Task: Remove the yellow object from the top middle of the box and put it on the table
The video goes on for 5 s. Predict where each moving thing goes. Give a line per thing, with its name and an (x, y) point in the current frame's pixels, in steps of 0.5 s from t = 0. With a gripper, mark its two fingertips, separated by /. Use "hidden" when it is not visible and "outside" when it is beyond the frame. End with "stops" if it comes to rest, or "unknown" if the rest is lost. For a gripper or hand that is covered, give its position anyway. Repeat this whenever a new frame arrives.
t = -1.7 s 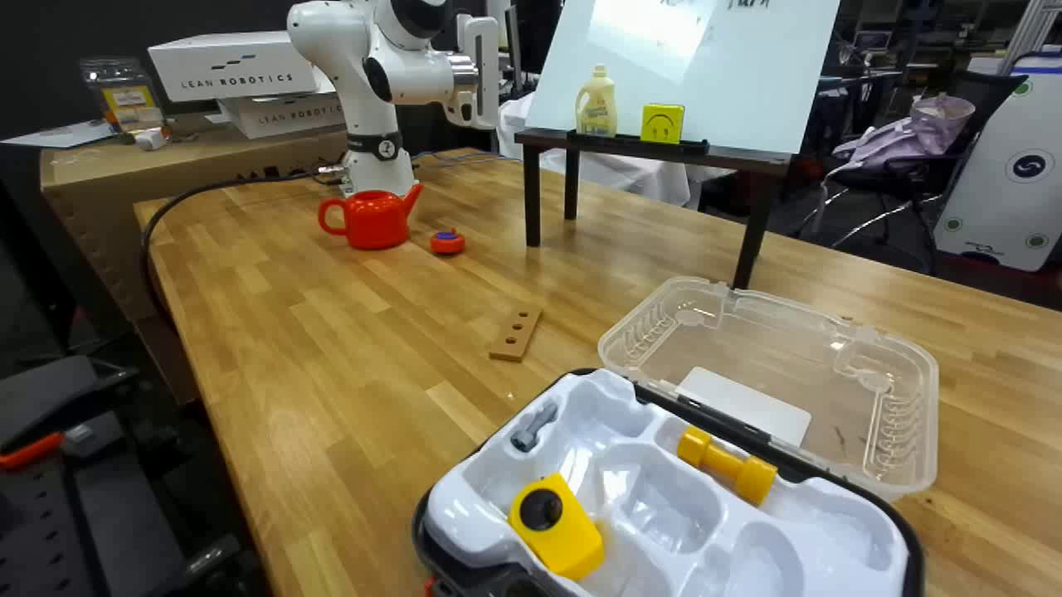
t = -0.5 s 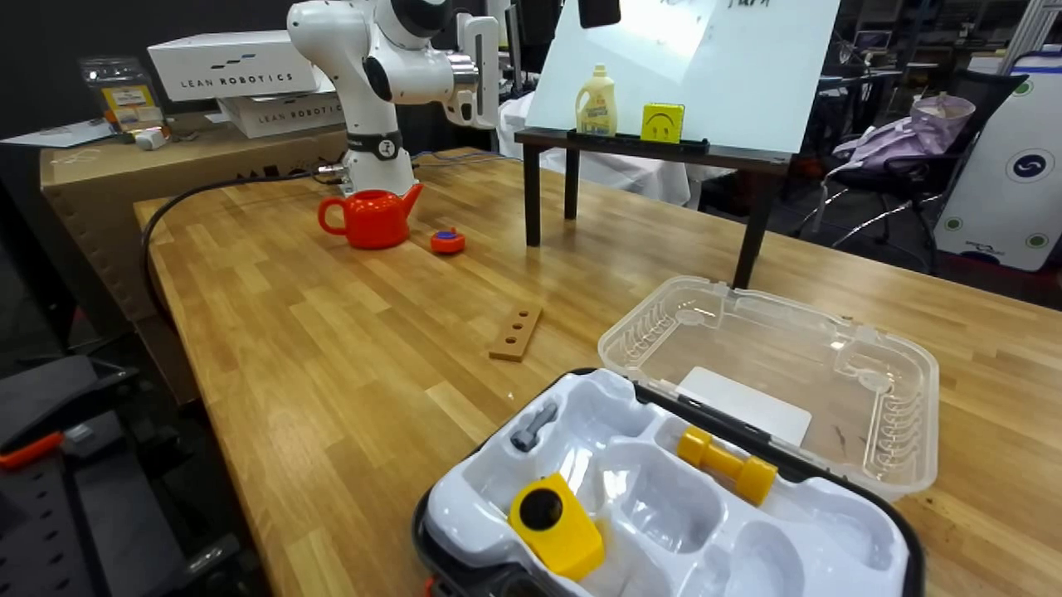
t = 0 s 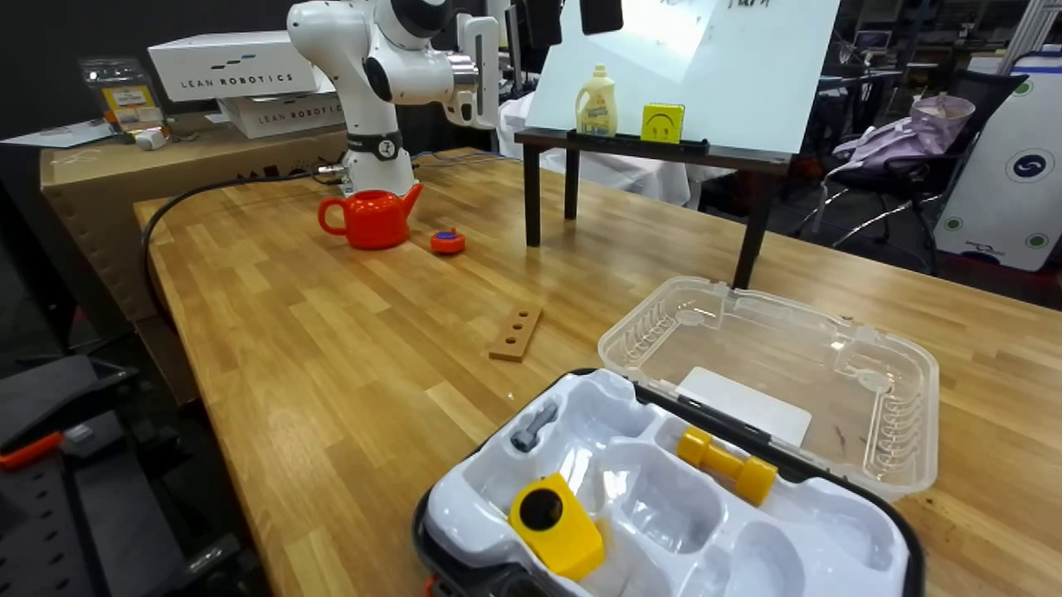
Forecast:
gripper: (599, 32)/(548, 44) (681, 103)/(657, 99) (700, 128)/(683, 121) (680, 154)/(677, 137) (721, 258)/(747, 220) (747, 279)/(776, 241) (742, 291)/(771, 252) (715, 386)/(749, 338) (690, 420)/(729, 371) (686, 419)/(726, 371) (681, 444)/(730, 398)

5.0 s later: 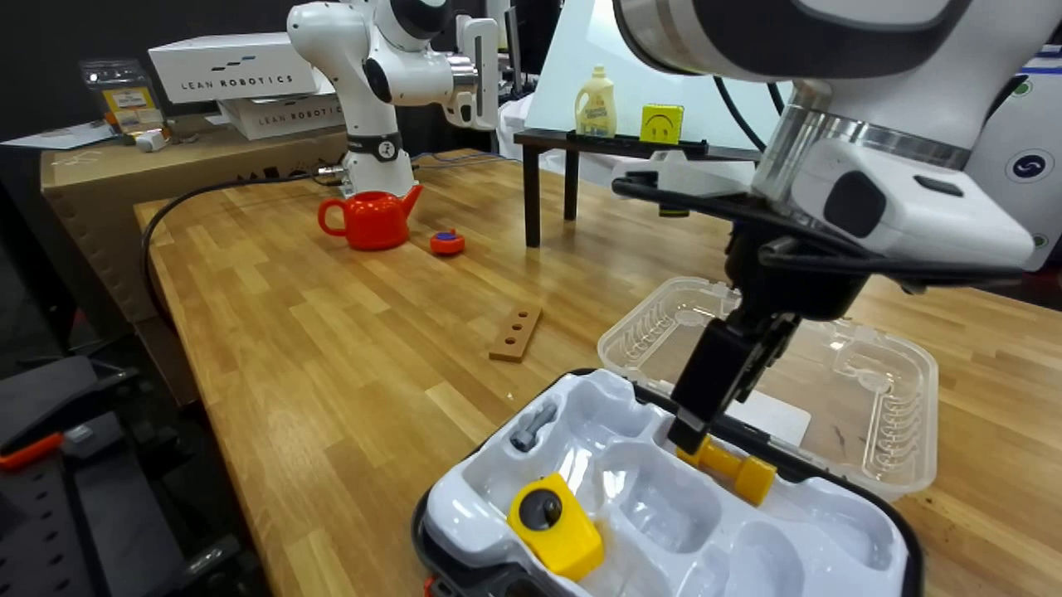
gripper: (681, 444)/(730, 398) (710, 483)/(758, 433) (716, 486)/(763, 435) (723, 488)/(770, 436) (697, 503)/(746, 446) (669, 504)/(717, 448) (673, 506)/(718, 448) (682, 513)/(726, 453) (681, 521)/(725, 459) stops

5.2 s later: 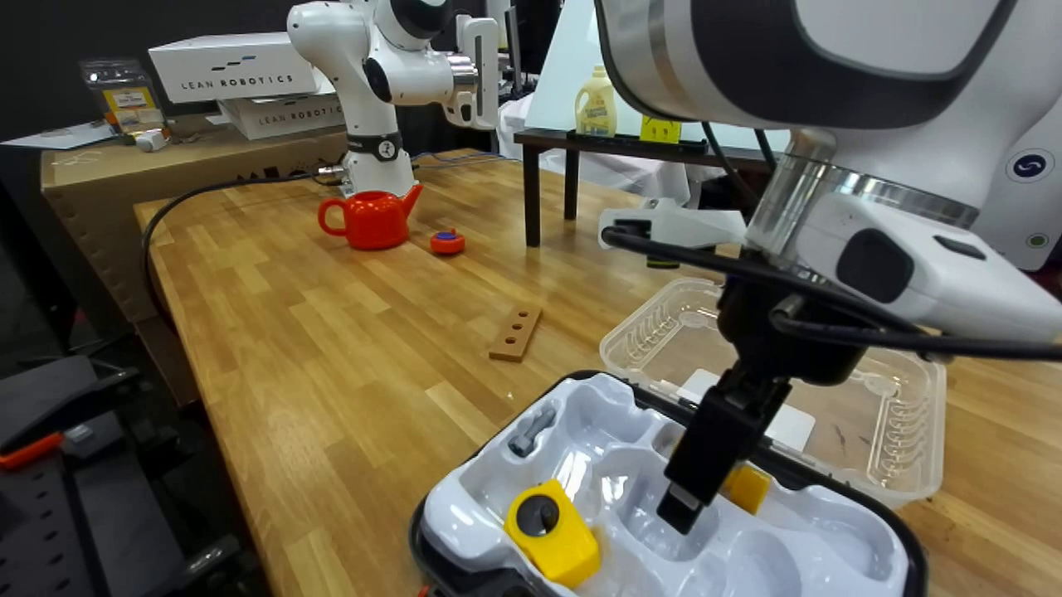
yellow toy bolt with nut: (724, 473) (711, 484) (699, 494) (716, 465) (672, 409) (612, 348) (553, 287) (521, 304) (518, 305) (472, 263) (412, 263)
toolbox with clear lid: (695, 466) (686, 472) (677, 478) stops
gripper: (671, 521)/(714, 465) (678, 513)/(699, 486) (684, 501)/(693, 490) (701, 477)/(709, 466) (682, 415)/(688, 405) (615, 342)/(618, 333) (547, 294)/(548, 286) (513, 311)/(514, 302) (512, 311)/(514, 302) (466, 267)/(463, 261) (408, 269)/(401, 265)

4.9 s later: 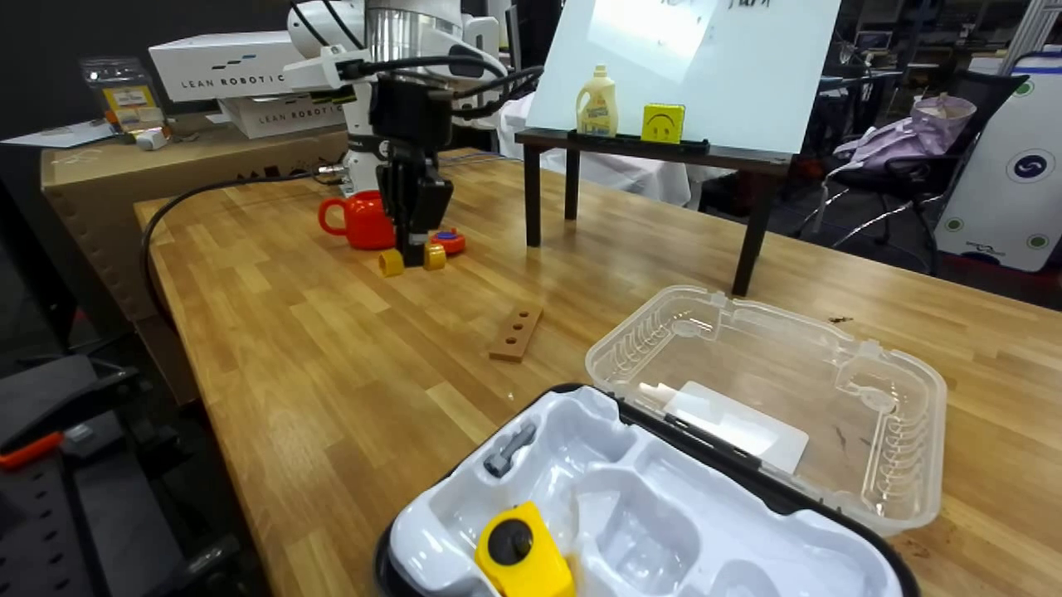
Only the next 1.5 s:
yellow toy bolt with nut: (413, 259) (401, 289) (395, 304) (383, 329)
gripper: (413, 264)/(406, 260) (398, 297)/(391, 293) (397, 308)/(391, 304) (395, 320)/(385, 313)

